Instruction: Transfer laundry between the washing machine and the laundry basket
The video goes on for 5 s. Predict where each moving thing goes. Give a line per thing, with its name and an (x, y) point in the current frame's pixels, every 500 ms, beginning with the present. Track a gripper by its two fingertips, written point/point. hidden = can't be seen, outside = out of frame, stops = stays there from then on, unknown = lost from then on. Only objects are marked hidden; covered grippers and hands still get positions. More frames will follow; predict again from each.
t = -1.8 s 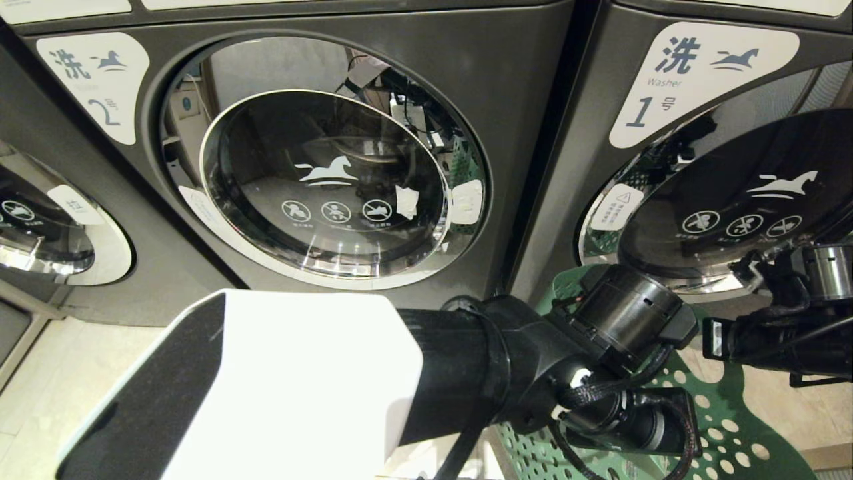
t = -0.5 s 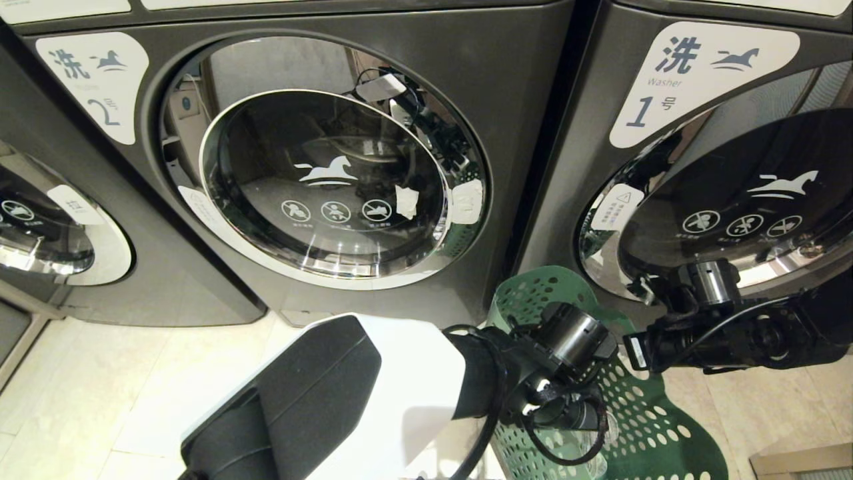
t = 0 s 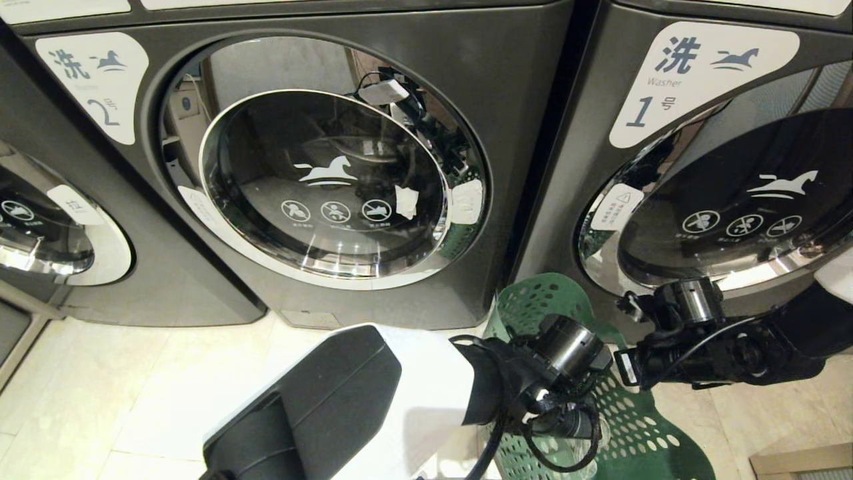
green perforated laundry basket: (597, 395) (595, 396) (593, 398) (589, 402) (586, 407) (594, 405) (617, 401) (625, 398) stops
robot's left gripper: (574, 427)/(580, 428) (576, 430)/(581, 431) (572, 426)/(581, 426) (548, 431)/(595, 432) (540, 431)/(601, 433) (541, 430)/(603, 431) (577, 435)/(653, 430) (572, 453)/(657, 453) (525, 470)/(620, 477) (317, 420)/(389, 395) (171, 435)/(225, 396)
robot's right gripper: (613, 365)/(617, 364) (611, 373)/(615, 373) (611, 374)/(614, 373) (607, 375)/(611, 374) (605, 382)/(611, 381) (590, 385)/(621, 378) (631, 410)/(683, 399) (647, 367)/(713, 358) (645, 409)/(713, 389) (664, 425)/(735, 401) (709, 398)/(753, 394)

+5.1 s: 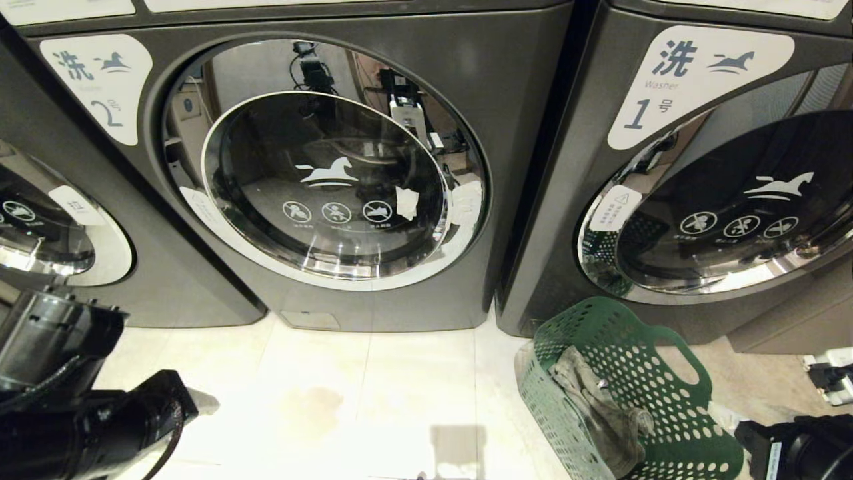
robot's left gripper: (168, 438)/(216, 402) (135, 479)/(138, 477) outside outside outside outside outside outside outside outside outside
robot's right gripper: (713, 403)/(752, 400) (754, 476)/(757, 476) outside outside outside outside outside outside stops

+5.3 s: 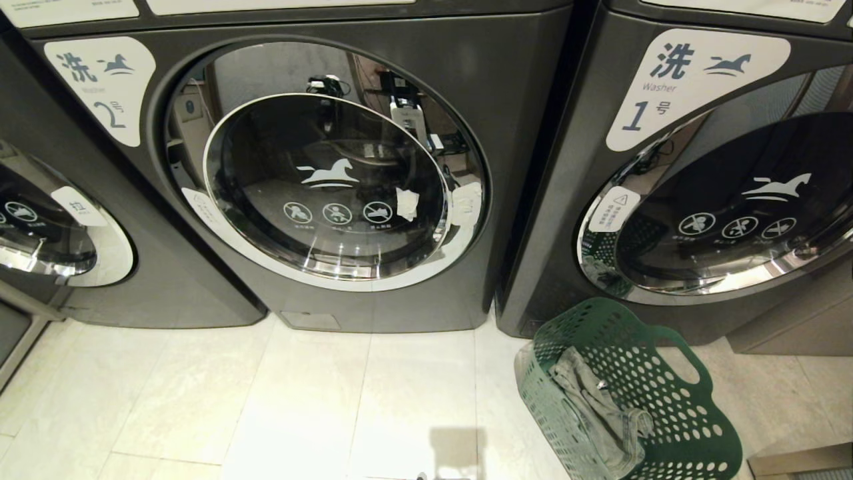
green perforated laundry basket: (626, 397) (626, 397) (626, 397) (626, 397) (626, 397) (626, 397) (609, 397) (574, 395) (541, 394) (534, 387) (531, 374)

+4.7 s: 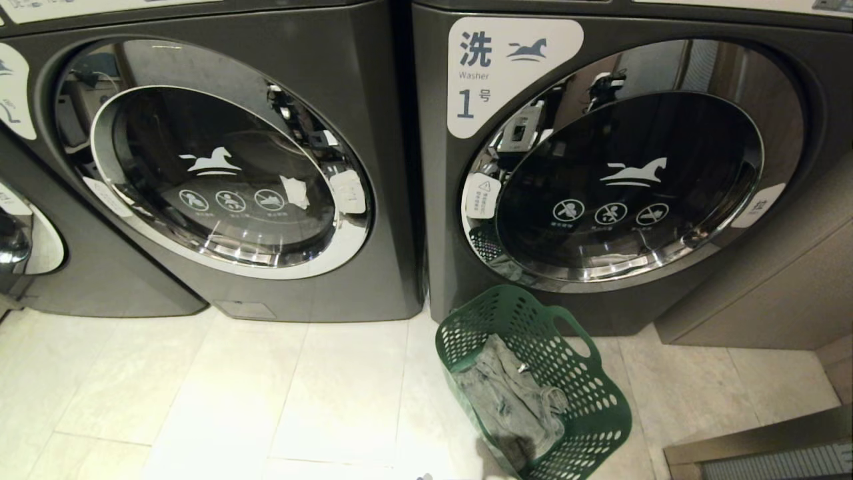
green perforated laundry basket: (533, 383) (529, 366) (527, 365) (511, 365) (492, 365) (482, 365) (484, 377) (486, 392) stops
robot's left gripper: outside outside outside outside outside outside outside outside outside outside (92, 272)/(96, 270)

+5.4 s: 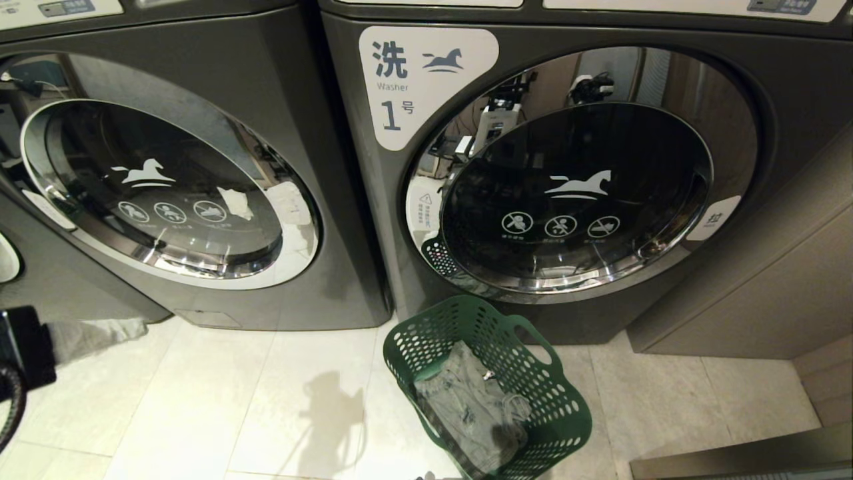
robot's left gripper: (107, 338)/(149, 322) (150, 312)/(212, 296) (224, 255)/(265, 249) (238, 233)/(271, 241) (235, 244)/(270, 259) (206, 254)/(245, 267) (185, 255)/(226, 265) (209, 235)/(241, 247) (238, 219)/(269, 233) (270, 214)/(299, 233) (275, 212)/(304, 231)

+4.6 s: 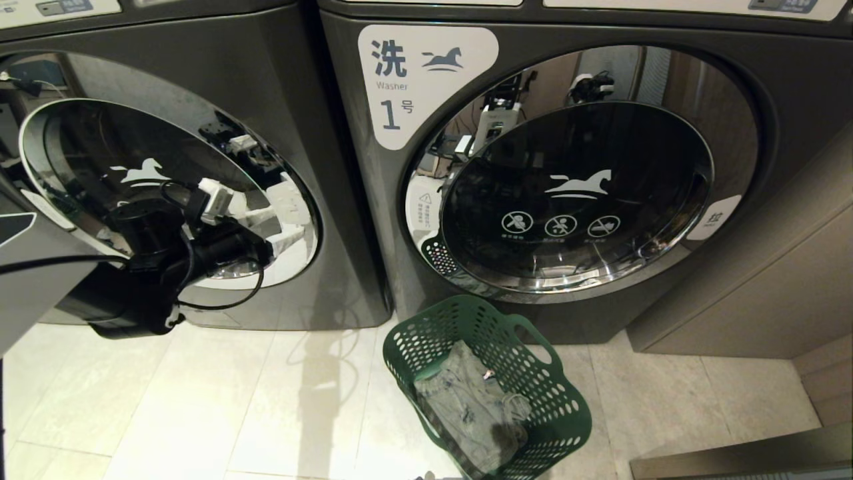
robot's left gripper: (271, 215)/(301, 234) (277, 214)/(305, 232) (286, 203)/(312, 220) (286, 203)/(313, 219) (290, 207)/(314, 226) (305, 212)/(327, 232) (310, 214)/(331, 233) (317, 216)/(335, 235) (325, 222)/(338, 244) stops

